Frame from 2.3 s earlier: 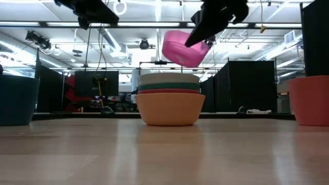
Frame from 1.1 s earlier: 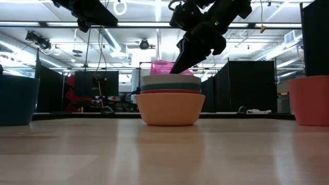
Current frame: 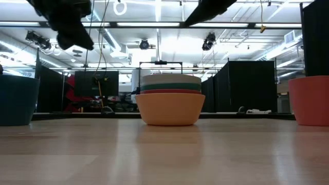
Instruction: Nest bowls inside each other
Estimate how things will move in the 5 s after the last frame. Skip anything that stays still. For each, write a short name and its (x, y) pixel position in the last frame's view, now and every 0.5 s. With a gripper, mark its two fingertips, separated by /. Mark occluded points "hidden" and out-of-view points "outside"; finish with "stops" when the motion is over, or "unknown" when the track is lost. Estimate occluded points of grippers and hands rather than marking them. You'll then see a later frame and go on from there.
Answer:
dark blue cup: (12, 100) (12, 100) (12, 100) (12, 100) (12, 100) (18, 98) (47, 87) (77, 76) (106, 72) (116, 92) (118, 98)
robot's left gripper: (94, 45)/(95, 42) (70, 42)/(70, 41) (36, 52)/(36, 50) (21, 57)/(16, 50) (16, 70)/(8, 68) (15, 82)/(8, 82) (16, 77)/(16, 77) (59, 45)/(59, 45) (104, 56)/(104, 56) (115, 77)/(115, 77) (119, 78)/(119, 78)
robot's right gripper: (186, 28)/(185, 29) (189, 36)/(189, 36) (190, 37)/(190, 38) (190, 37)/(189, 38) (190, 36)/(189, 37) (190, 36)/(189, 37) (189, 36)/(189, 37) (189, 36)/(189, 37) (192, 38)/(192, 39) stops

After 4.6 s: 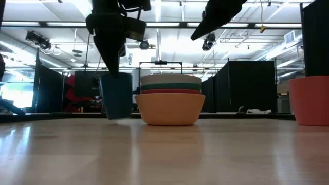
dark blue cup: (117, 96) (118, 98) (118, 98) (118, 99) (118, 101) (112, 101) stops
robot's left gripper: (118, 78)/(118, 78) (119, 78)/(119, 77) (119, 78)/(119, 77) (119, 79)/(119, 78) (114, 89)/(113, 88) (110, 94)/(109, 93) (118, 87)/(117, 86) (121, 53)/(120, 51) (101, 27)/(101, 24) (93, 30)/(92, 26) (95, 29)/(94, 25)
robot's right gripper: (193, 38)/(192, 39) (193, 38)/(192, 39) (193, 38)/(192, 39) (192, 38)/(192, 39) (192, 38)/(192, 38) (191, 36)/(191, 37) (190, 36)/(190, 37) (208, 33)/(207, 34) (240, 29)/(239, 31) (275, 52)/(273, 53) (291, 62)/(289, 63)

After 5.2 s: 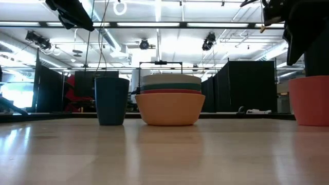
coral red cup: (316, 101) (317, 104) (269, 109) (275, 109) (286, 109) stops
robot's left gripper: (94, 29)/(94, 25) (95, 29)/(94, 25) (95, 29)/(94, 25) (98, 26)/(97, 22) (99, 25)/(98, 21) (99, 25)/(98, 21) (99, 26)/(98, 22) (100, 31)/(99, 27) (101, 32)/(100, 28) (102, 30)/(101, 26) (103, 29)/(102, 24)
robot's right gripper: (292, 62)/(291, 64) (311, 83)/(309, 82) (306, 88)/(304, 86) (262, 87)/(266, 84) (260, 89)/(266, 86) (254, 92)/(261, 90) (255, 92)/(261, 90) (266, 97)/(271, 94) (272, 99)/(274, 96) (270, 98)/(273, 96) (270, 103)/(274, 99)

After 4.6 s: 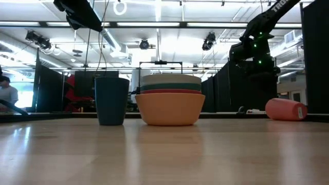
coral red cup: (286, 109) (285, 109) (293, 109) (301, 109) (300, 109) (300, 109) (294, 109) (284, 109) (276, 109) (274, 109) (279, 109)
robot's right gripper: (270, 98)/(272, 96) (270, 103)/(274, 100) (277, 103)/(280, 101) (299, 96)/(300, 96) (304, 93)/(304, 93) (312, 87)/(313, 86) outside (307, 98)/(307, 98) (295, 101)/(295, 101) (262, 88)/(262, 88) (272, 91)/(272, 91)

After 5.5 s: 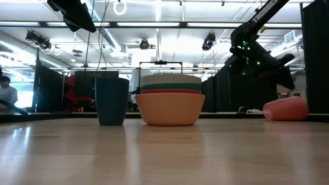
coral red cup: (286, 109) (292, 109) (274, 110) (261, 110) (260, 110) (260, 110) (260, 110) (260, 110) (256, 109) (250, 107) (251, 105)
robot's left gripper: (96, 30)/(95, 27) (94, 28)/(92, 24) (92, 26)/(90, 22) (93, 27)/(91, 23) (93, 27)/(91, 23) (92, 27)/(90, 24) (91, 29)/(89, 26) (84, 23)/(81, 19) stops
robot's right gripper: (295, 88)/(295, 88) (291, 92)/(291, 92) (294, 106)/(294, 106) (278, 105)/(278, 105) (279, 100)/(279, 100) (271, 99)/(271, 99) (272, 91)/(272, 91) (277, 95)/(277, 95) (273, 108)/(273, 108) (257, 112)/(257, 112) (246, 114)/(246, 114)

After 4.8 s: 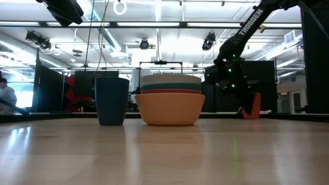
coral red cup: (251, 105) (251, 105) (251, 105) (251, 105) (251, 105) (252, 103) (249, 90) (239, 82) (236, 91) (234, 99) (231, 100)
robot's left gripper: (82, 22)/(80, 18) (83, 22)/(80, 18) (83, 22)/(81, 18) (83, 22)/(81, 18) (83, 22)/(81, 18) (84, 21)/(82, 17) (85, 19)/(83, 15) (90, 14)/(88, 10) (93, 9)/(92, 5) stops
robot's right gripper: (250, 114)/(250, 114) (238, 96)/(238, 96) (239, 82)/(240, 82) (241, 88)/(245, 85) (244, 97)/(248, 94) (248, 96)/(249, 95) (241, 76)/(241, 76) (236, 70)/(236, 70) (236, 82)/(236, 82) (231, 84)/(231, 84) (230, 84)/(230, 84)

